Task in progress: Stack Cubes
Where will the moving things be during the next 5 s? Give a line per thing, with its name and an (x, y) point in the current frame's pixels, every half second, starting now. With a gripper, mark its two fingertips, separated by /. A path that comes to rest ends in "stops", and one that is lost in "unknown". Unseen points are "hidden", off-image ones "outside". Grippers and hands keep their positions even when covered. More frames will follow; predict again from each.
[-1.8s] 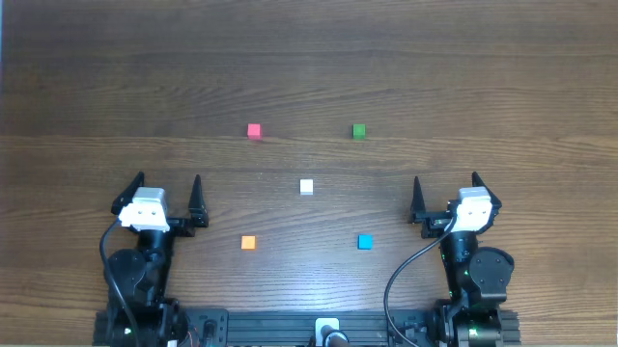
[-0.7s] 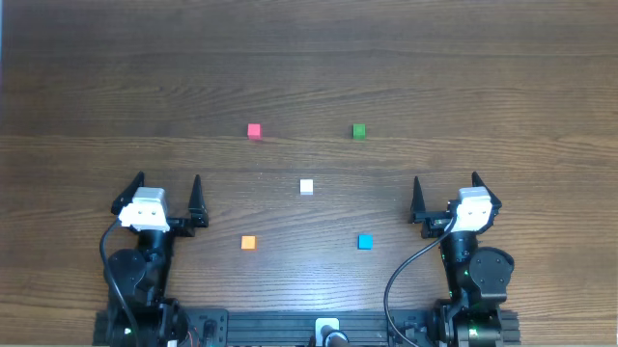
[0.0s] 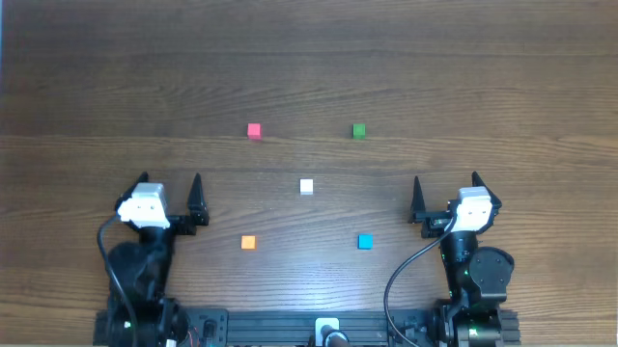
pink cube: (254, 131) (254, 131) (254, 131) (254, 131) (254, 131) (254, 131) (258, 131) (267, 131) hidden hidden hidden
robot's left gripper: (147, 174)/(196, 176) (169, 120)/(216, 121) (225, 82)/(268, 79) (245, 126)/(283, 126) (243, 125)/(281, 126) (246, 132)/(274, 132) (253, 132)/(267, 132) (256, 133)/(265, 133) (294, 132)/(304, 132) (310, 180)/(320, 179) (305, 183)/(315, 182)

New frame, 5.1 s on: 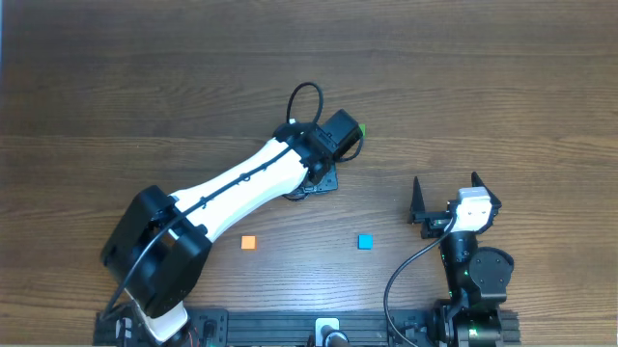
robot's left gripper: (305, 184)/(315, 183) (304, 184)/(314, 183) (303, 186)/(313, 185) (301, 184)/(311, 183) (302, 183)/(312, 182) (303, 182)/(313, 181) (303, 182)/(313, 182) (302, 183)/(313, 183) (294, 180)/(329, 178) (266, 183)/(316, 182) (244, 225)/(290, 225)

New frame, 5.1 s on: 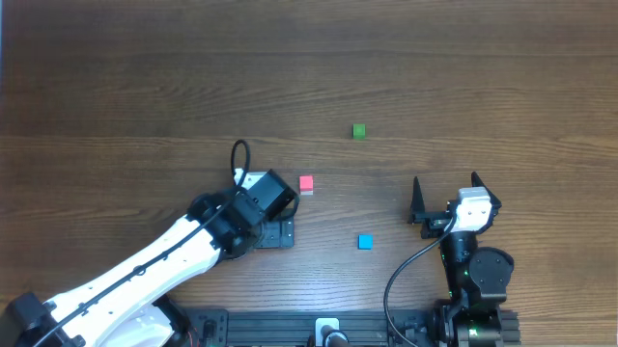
robot's left gripper: (239, 229)/(286, 228) (234, 246)/(274, 243) (240, 246)/(271, 244) (248, 245)/(264, 244) (252, 244)/(261, 244) (274, 211)/(284, 210) (298, 183)/(309, 183) stops

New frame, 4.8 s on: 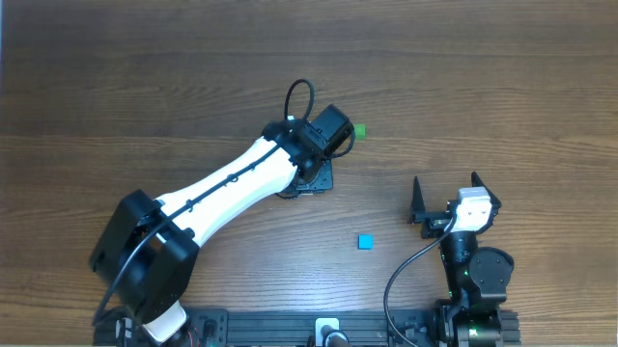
robot's left gripper: (303, 183)/(313, 182) (303, 183)/(314, 183) (303, 183)/(314, 183) (303, 183)/(314, 183) (303, 183)/(314, 182) (290, 183)/(325, 181) (269, 120)/(322, 112) (102, 74)/(156, 51) (118, 154)/(171, 149) (127, 169)/(183, 170) (142, 174)/(195, 177)

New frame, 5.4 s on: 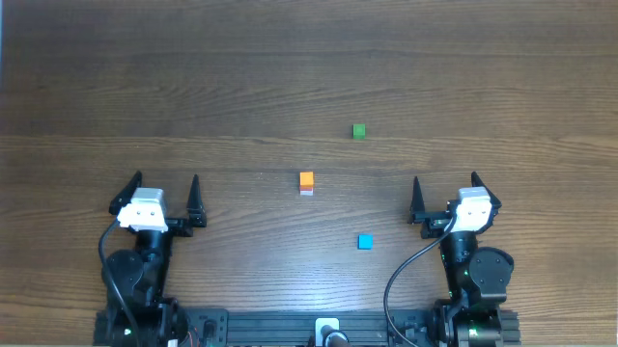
robot's right gripper: (417, 179)/(470, 174) (417, 179)/(470, 174) (408, 177)/(459, 167) (397, 123)/(447, 111) (338, 122)/(383, 116) (337, 126)/(380, 126) (343, 135)/(378, 135) (349, 133)/(370, 134) (354, 133)/(365, 134) (358, 138)/(364, 138) (323, 149)/(330, 148)

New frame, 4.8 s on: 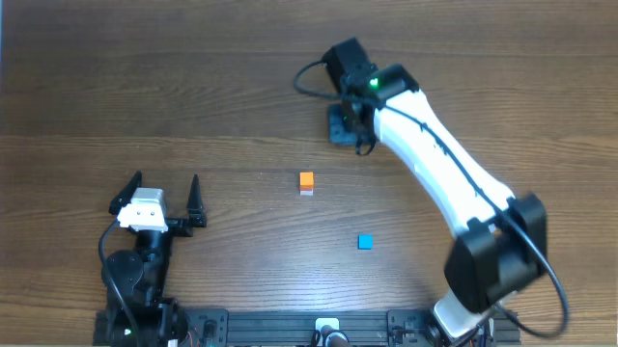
robot's right gripper: (349, 135)/(355, 134) (305, 161)/(312, 160) (302, 172)/(309, 171) (304, 176)/(311, 175) (303, 175)/(309, 175) (300, 177)/(311, 176) (283, 179)/(329, 175) (289, 201)/(338, 188) (338, 246)/(385, 242) (346, 245)/(390, 246) (346, 242)/(384, 243)

